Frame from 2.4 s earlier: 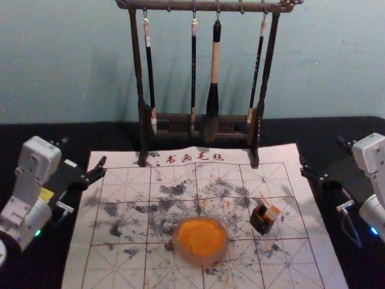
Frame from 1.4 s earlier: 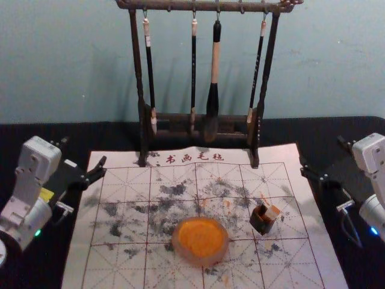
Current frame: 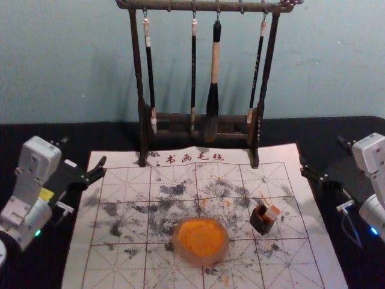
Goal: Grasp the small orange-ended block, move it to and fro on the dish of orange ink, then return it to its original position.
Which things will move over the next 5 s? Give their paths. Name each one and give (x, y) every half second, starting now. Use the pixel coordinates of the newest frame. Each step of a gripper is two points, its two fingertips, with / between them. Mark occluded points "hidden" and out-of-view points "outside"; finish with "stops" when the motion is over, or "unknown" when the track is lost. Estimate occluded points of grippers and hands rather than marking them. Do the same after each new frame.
robot's right gripper: (303, 157)/(338, 138) (303, 157)/(338, 138) (304, 154)/(339, 135) (300, 163)/(334, 142) (287, 194)/(318, 168) (278, 222)/(305, 193) (271, 228)/(295, 199) (266, 225)/(290, 197) (263, 222)/(287, 194) stops

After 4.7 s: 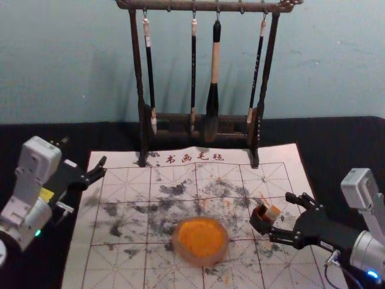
small orange-ended block: (269, 217) (269, 217) (270, 217) (271, 216) (271, 214) (270, 209) (270, 203) (253, 209) (233, 218) (219, 225) (211, 233)
robot's right gripper: (263, 222)/(287, 195) (265, 219)/(284, 197) (270, 213)/(279, 203) (275, 210)/(278, 207) (275, 210)/(278, 207) (273, 210)/(276, 207) (276, 199)/(278, 196) (256, 193)/(259, 189) (234, 210)/(236, 206) (217, 226)/(219, 222) (210, 232)/(212, 228)

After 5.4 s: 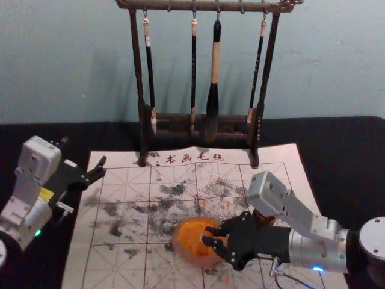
small orange-ended block: (205, 239) (207, 233) (209, 228) (216, 226) (216, 235) (210, 241) (210, 236) (212, 230) (214, 233) (208, 236) (203, 238)
robot's right gripper: (205, 236)/(206, 231) (201, 233)/(202, 228) (205, 224)/(207, 220) (217, 219)/(219, 215) (218, 230)/(219, 225) (211, 238)/(212, 233) (210, 232)/(212, 227) (214, 224)/(216, 219) (217, 227)/(218, 223) (206, 236)/(208, 232) (202, 235)/(203, 230)

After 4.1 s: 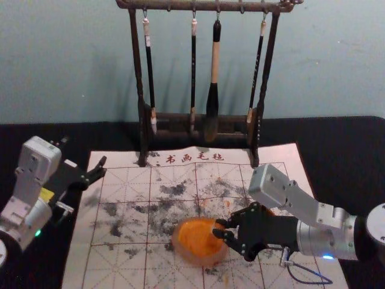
small orange-ended block: (214, 234) (207, 237) (204, 238) (207, 234) (210, 230) (210, 233) (203, 239) (205, 231) (211, 225) (217, 227) (248, 202)
robot's right gripper: (215, 229)/(217, 224) (205, 237)/(206, 232) (202, 233)/(203, 228) (206, 221)/(208, 217) (215, 216)/(217, 212) (211, 230)/(212, 225) (203, 237)/(205, 233) (205, 226)/(207, 221) (212, 219)/(213, 215) (218, 222)/(220, 217) (253, 192)/(256, 188)

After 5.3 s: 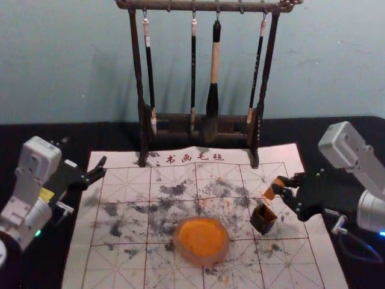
small orange-ended block: (274, 189) (277, 195) (274, 206) (270, 210) (266, 212) (264, 216) (264, 216) (265, 215) (267, 215) stops
robot's right gripper: (276, 184)/(278, 180) (279, 190)/(281, 186) (277, 201)/(279, 197) (273, 205)/(275, 201) (268, 206)/(271, 203) (266, 211)/(268, 207) (266, 210)/(269, 207) (264, 212)/(269, 204) (258, 219)/(272, 197) (256, 224)/(276, 193) (278, 160)/(311, 139)

